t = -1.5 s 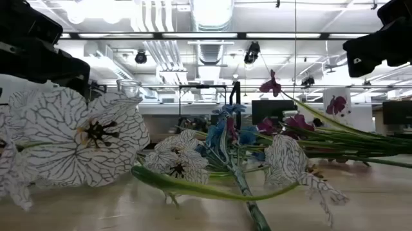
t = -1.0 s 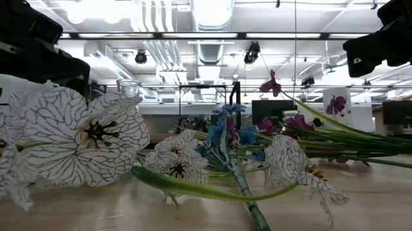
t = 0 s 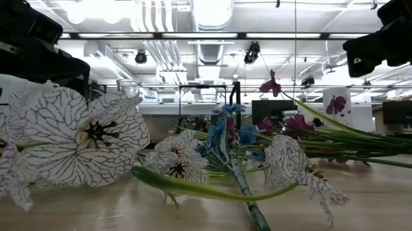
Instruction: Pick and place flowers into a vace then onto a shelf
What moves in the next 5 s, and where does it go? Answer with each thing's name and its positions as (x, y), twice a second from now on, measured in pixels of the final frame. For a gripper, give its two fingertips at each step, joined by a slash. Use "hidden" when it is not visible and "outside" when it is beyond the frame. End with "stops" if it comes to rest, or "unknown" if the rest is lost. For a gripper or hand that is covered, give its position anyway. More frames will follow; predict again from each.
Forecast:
robot's right gripper: (345, 46)/(345, 46) (345, 46)/(345, 46) (345, 46)/(345, 46) (345, 46)/(345, 46) (344, 42)/(344, 42) (344, 32)/(344, 32) (343, 16)/(342, 17) (331, 15)/(323, 24) (320, 14)/(315, 30) (339, 9)/(339, 28) outside

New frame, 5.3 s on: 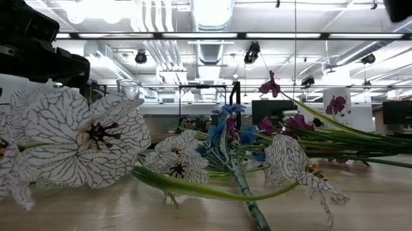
pink tulip: hidden hidden hidden hidden hidden hidden (403, 114) (377, 59) (353, 27) (330, 17) (303, 22)
robot's right gripper: outside outside outside outside outside outside outside (354, 48)/(354, 48) (324, 8)/(324, 8) outside outside

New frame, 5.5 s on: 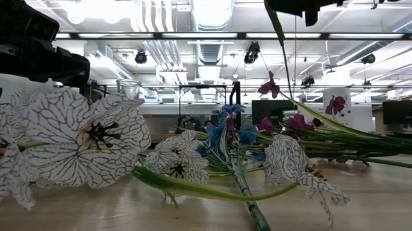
pink tulip: (277, 27) (278, 48) (279, 62) (280, 68) (281, 70) stops
robot's right gripper: (268, 8)/(268, 8) (267, 27)/(267, 27) (270, 49)/(270, 49) (270, 50)/(271, 51) (271, 46)/(276, 52) (278, 48)/(285, 56) (286, 52)/(294, 61) (303, 26)/(311, 44) outside/(347, 22) (377, 8)/(375, 44) (370, 48)/(371, 77)

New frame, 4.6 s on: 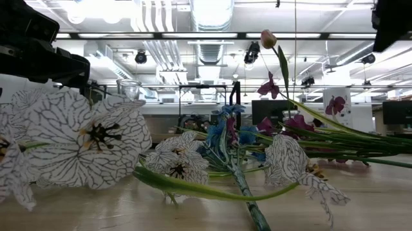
purple flower bunch: (332, 133) (332, 133) (332, 133) (332, 133) (333, 134) (333, 134) (333, 134) (331, 133) (327, 123) (318, 98) (305, 64)
robot's right gripper: (382, 19)/(379, 52) (369, 66)/(374, 90) (354, 108)/(366, 116) (353, 141)/(365, 137) (349, 149)/(363, 143) (351, 150)/(365, 144) (358, 150)/(366, 146) (361, 149)/(363, 148) (359, 143)/(359, 143) (342, 100)/(342, 100) (330, 33)/(330, 33)

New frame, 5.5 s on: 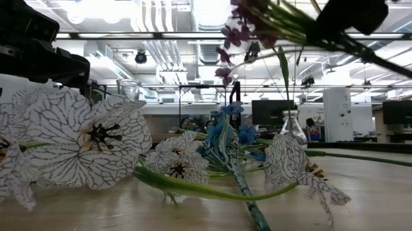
purple flower bunch: (293, 31) (315, 3) (316, 3) (310, 3) (305, 13) (301, 23) (295, 40) (288, 58) (281, 70) (275, 76) (274, 76)
robot's right gripper: (309, 39)/(309, 40) outside outside outside (304, 19)/(304, 19) (299, 33)/(300, 33) (292, 44)/(292, 44) (285, 63)/(285, 63) (281, 73)/(282, 74) (278, 72)/(285, 75) (285, 62)/(294, 68)

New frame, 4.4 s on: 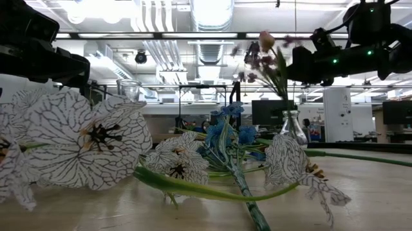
red tulip: (313, 153) (313, 153) (313, 153) (313, 153) (313, 153) (313, 153) (313, 153) (313, 153) (312, 144) (309, 121) (306, 75)
robot's right gripper: (278, 74)/(284, 76) (283, 67)/(292, 72) (294, 29)/(296, 41) (303, 16)/(303, 31) (304, 9)/(303, 29) (295, 33)/(294, 52) (289, 96)/(294, 102) (296, 141)/(301, 139) (317, 159)/(322, 154) (321, 147)/(322, 147) (304, 69)/(304, 70)

